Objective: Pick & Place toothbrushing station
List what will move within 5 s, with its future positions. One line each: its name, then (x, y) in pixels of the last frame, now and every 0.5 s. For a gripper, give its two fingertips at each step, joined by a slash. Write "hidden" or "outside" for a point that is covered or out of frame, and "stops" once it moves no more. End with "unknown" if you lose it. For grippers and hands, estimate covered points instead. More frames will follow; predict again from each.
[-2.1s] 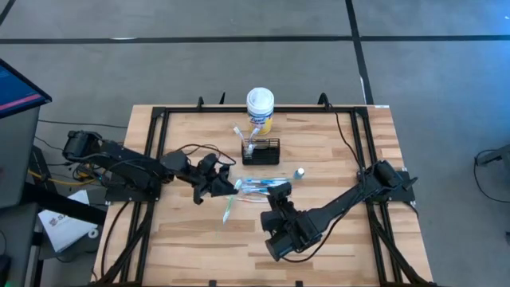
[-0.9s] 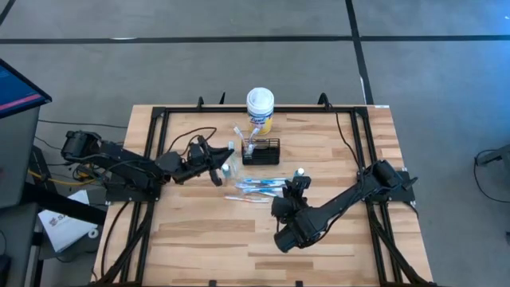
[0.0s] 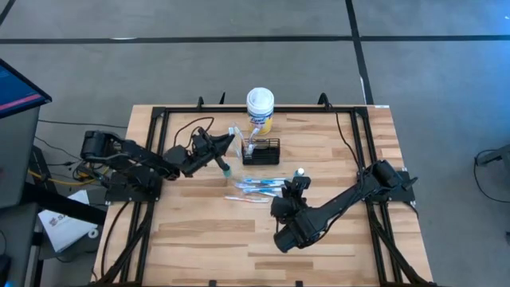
wrapped green and white toothbrush: (235, 147) (237, 141) (242, 136) (243, 132) (245, 136) (246, 139) (247, 142) stops
robot's left gripper: (234, 134)/(234, 134) (235, 128)/(236, 129) (242, 124)/(242, 124) (242, 122)/(242, 122) (245, 127)/(245, 127) (246, 130)/(246, 130) (247, 133)/(247, 134) (247, 135)/(248, 135) (247, 135)/(248, 135) (246, 133)/(249, 136) (243, 129)/(246, 133)

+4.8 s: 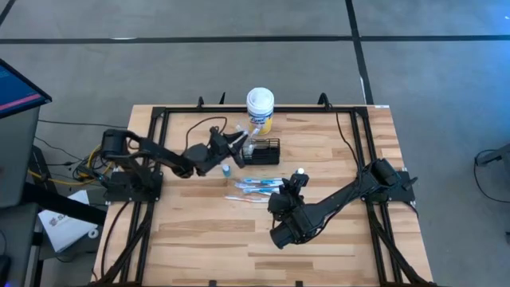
robot's left gripper: (245, 132)/(248, 135) (242, 132)/(245, 135) (243, 133)/(246, 136) (243, 133)/(245, 136) (234, 140)/(237, 143) (229, 161)/(231, 164) (228, 166)/(230, 171) (225, 162)/(229, 171) (223, 163)/(228, 172) (223, 168)/(227, 176) (223, 168)/(228, 175)

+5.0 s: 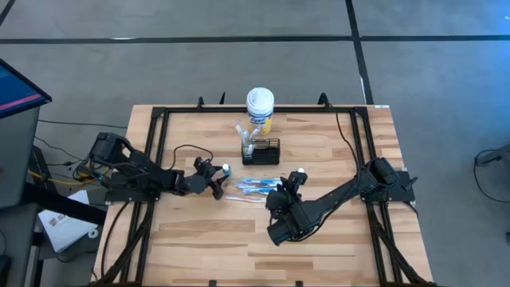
small blue bottle with white cap: (226, 171) (226, 171) (226, 171) (227, 171) (227, 172) (226, 174) (226, 185) (226, 193) hidden hidden hidden
robot's left gripper: (223, 168)/(228, 175) (227, 169)/(232, 176) (227, 169)/(232, 175) (230, 172)/(231, 173) (232, 174)/(233, 176) (230, 177)/(230, 179) (230, 190)/(231, 193) (232, 196)/(232, 199) (236, 200)/(236, 202) (241, 202)/(241, 204) (241, 202)/(241, 204)
robot's right gripper: (278, 183)/(281, 177) (278, 183)/(280, 178) (278, 183)/(280, 178) (278, 183)/(280, 178) (272, 183)/(275, 177) (251, 196)/(252, 189) (239, 200)/(239, 192) (234, 205)/(233, 197) (233, 200)/(232, 192) (236, 204)/(235, 196) (235, 204)/(234, 197)

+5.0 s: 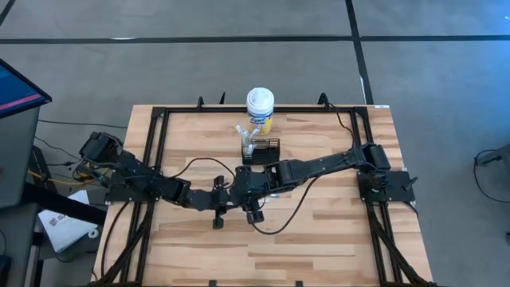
robot's left gripper: (241, 202)/(241, 204) (242, 202)/(242, 204) (241, 202)/(241, 204) (241, 202)/(241, 204) (241, 201)/(241, 204) (241, 200)/(241, 206) (237, 198)/(237, 204) (231, 195)/(232, 202) stops
robot's right gripper: (235, 204)/(234, 196) (235, 203)/(233, 192) (237, 203)/(235, 193) (237, 205)/(235, 197) (236, 203)/(235, 198) (237, 203)/(236, 198) (240, 202)/(239, 197) (247, 186)/(246, 181) (259, 168)/(259, 163) (263, 154)/(264, 150) (263, 147)/(263, 143)

